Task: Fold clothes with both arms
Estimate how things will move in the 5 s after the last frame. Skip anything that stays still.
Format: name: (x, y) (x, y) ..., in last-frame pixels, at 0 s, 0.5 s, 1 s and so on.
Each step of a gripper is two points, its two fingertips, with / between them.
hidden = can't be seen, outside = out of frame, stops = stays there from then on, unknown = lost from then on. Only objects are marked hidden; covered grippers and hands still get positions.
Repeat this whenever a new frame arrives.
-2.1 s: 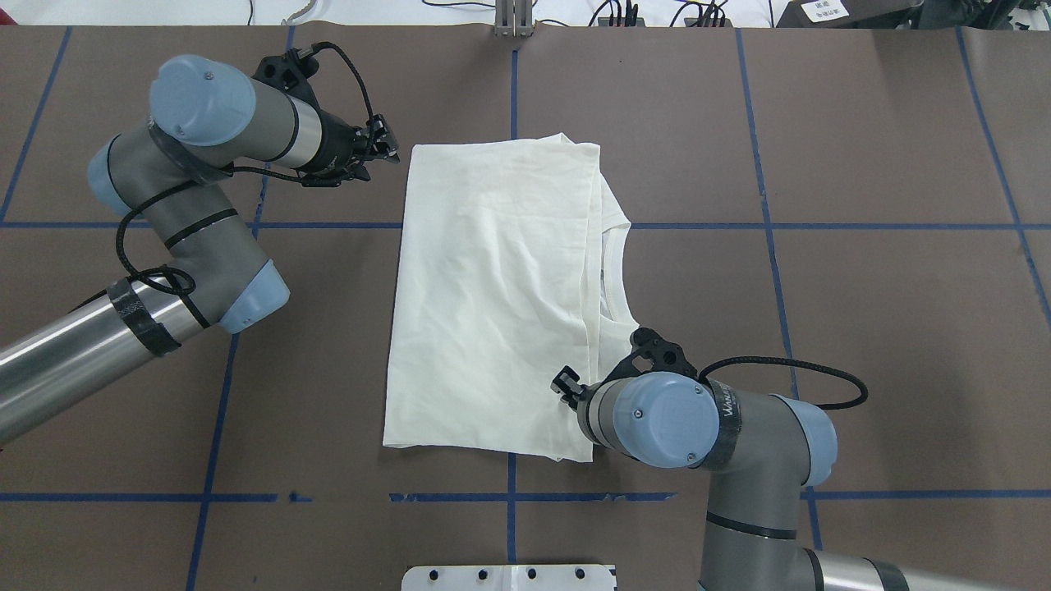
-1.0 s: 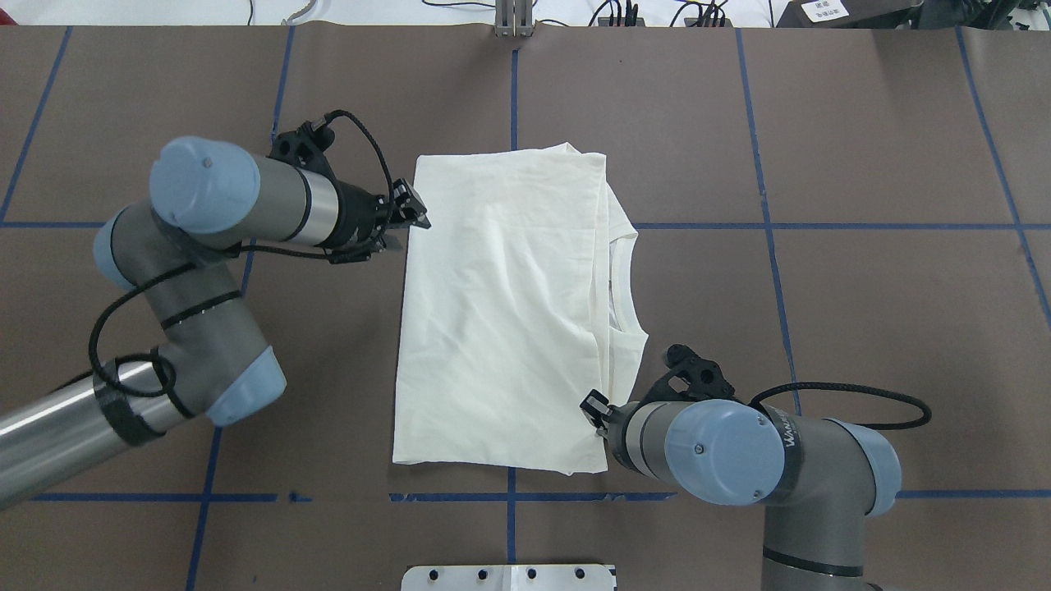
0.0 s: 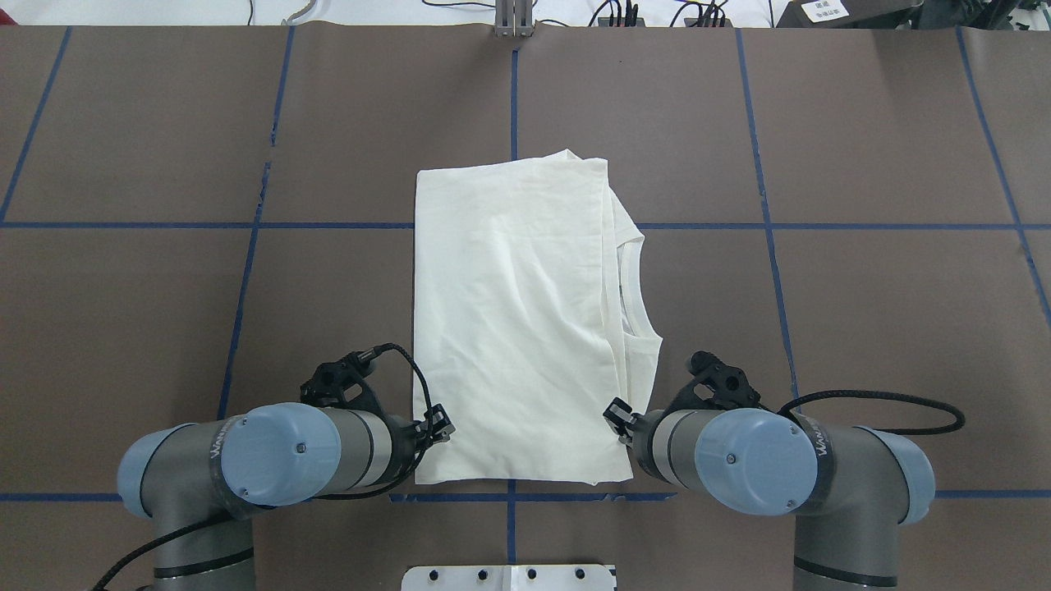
white T-shirt: (525, 322) (525, 322) (526, 325) (525, 322) (522, 313) (522, 303) (523, 286) (517, 271) stops
robot's left gripper: (413, 452)/(445, 431) (410, 466)/(441, 447) (424, 466)/(434, 460) (449, 493)/(450, 492) (456, 440)/(457, 439) (426, 329)/(427, 328) (405, 227)/(407, 226) (350, 145)/(384, 127) (329, 152)/(379, 127) (385, 212)/(434, 193) (428, 260)/(460, 252)
robot's right gripper: (627, 436)/(628, 437) (625, 437)/(626, 437) (624, 438)/(625, 438) (631, 450)/(632, 451) (638, 400)/(639, 401) (618, 292)/(619, 293) (595, 234)/(596, 235) (598, 148)/(625, 164) (644, 131)/(697, 157) (653, 134)/(706, 159) (658, 136)/(712, 162)

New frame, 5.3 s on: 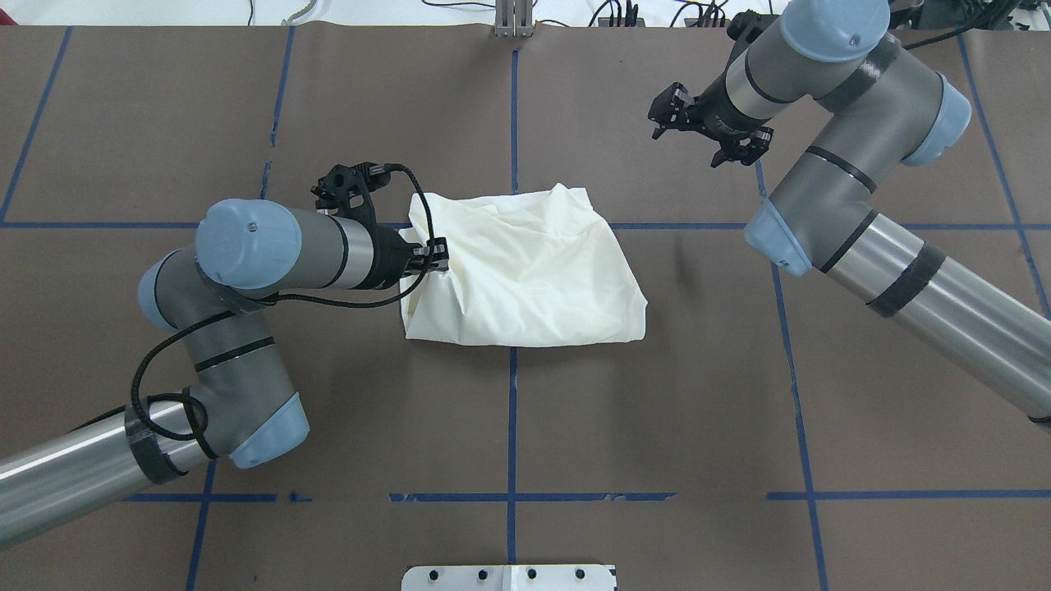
white T-shirt: (519, 273) (517, 292) (515, 310) (515, 324) (514, 337) (514, 344) (513, 344) (508, 357) (504, 366) stops
robot's left gripper: (433, 267)/(446, 264) (428, 321)/(429, 321) (447, 365)/(449, 365) (461, 416)/(469, 415) (436, 450)/(491, 437) (445, 410)/(475, 402) (475, 391)/(475, 391) (483, 443)/(483, 443) (479, 457)/(479, 457) (472, 461)/(472, 461) (425, 365)/(426, 365)
robot's right gripper: (658, 136)/(711, 161) (656, 131)/(710, 157) (658, 125)/(712, 152) (658, 122)/(712, 150) (659, 118)/(714, 145) (660, 115)/(715, 144) (670, 112)/(725, 141) (672, 112)/(727, 141) (672, 111)/(727, 141) (675, 110)/(730, 140) (648, 146)/(704, 175)

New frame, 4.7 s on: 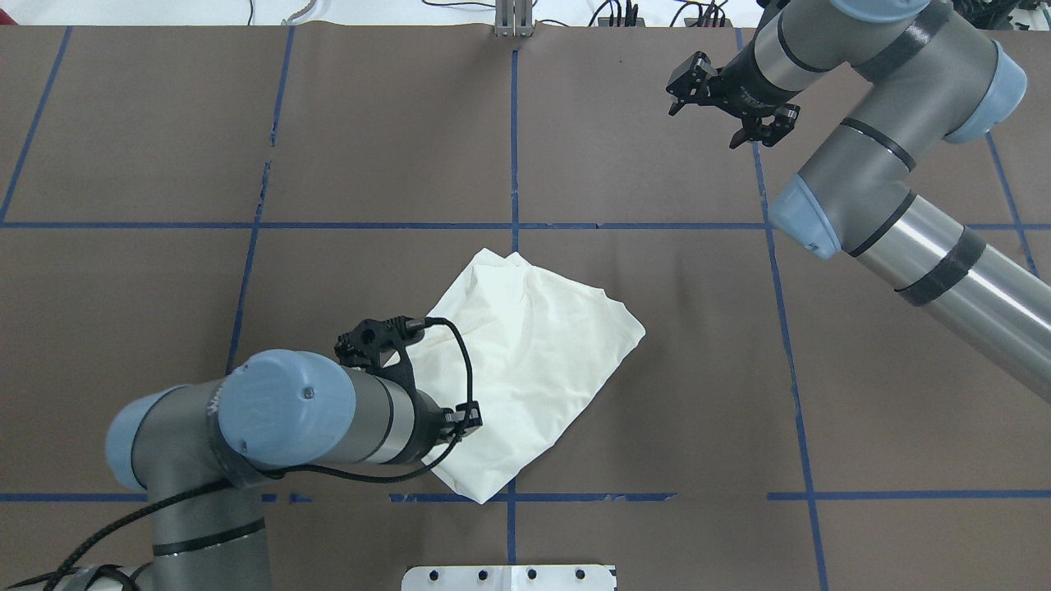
white T-shirt: (501, 371) (501, 371) (501, 371) (501, 371) (501, 371) (532, 372) (554, 394) (573, 415) stops
robot's left gripper: (457, 433)/(457, 433) (399, 317)/(401, 317) (355, 259)/(374, 256) (349, 256)/(373, 251) (348, 256)/(374, 250) (348, 256)/(375, 250) (348, 257)/(375, 251) (343, 259)/(374, 252) (280, 260)/(345, 258) (140, 194)/(205, 211) outside
robot's right gripper: (673, 114)/(728, 144) (630, 191)/(686, 218) (602, 288)/(657, 315) (603, 314)/(648, 336) (629, 330)/(635, 333) (677, 357)/(679, 358) (684, 433)/(686, 434) (691, 479)/(701, 484) (712, 392)/(764, 417) (838, 269)/(907, 282) (1009, 209)/outside

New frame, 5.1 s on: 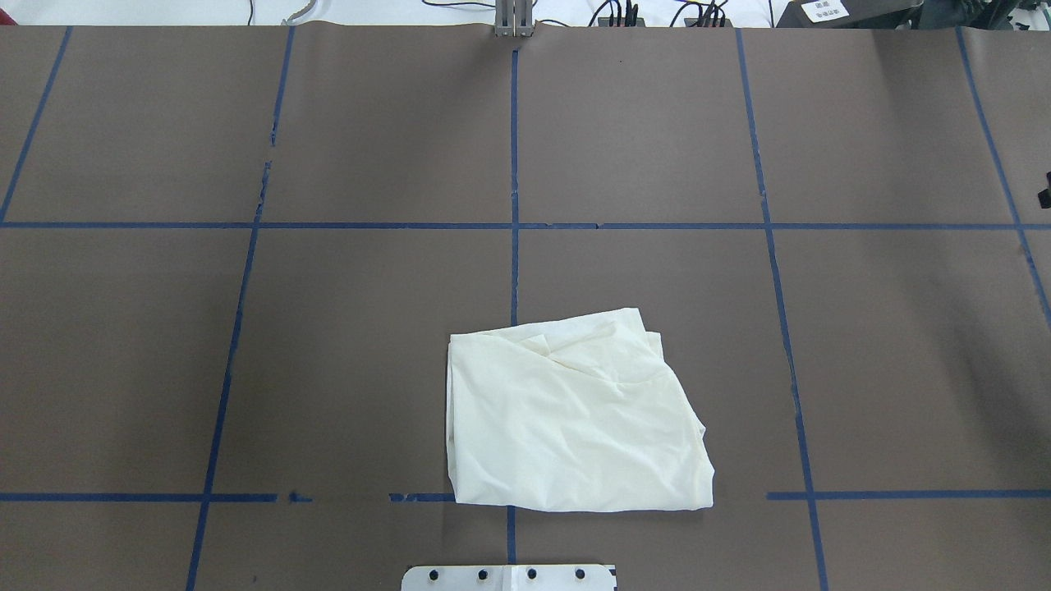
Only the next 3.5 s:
robot's right gripper: (1047, 203)/outside outside outside outside outside stops

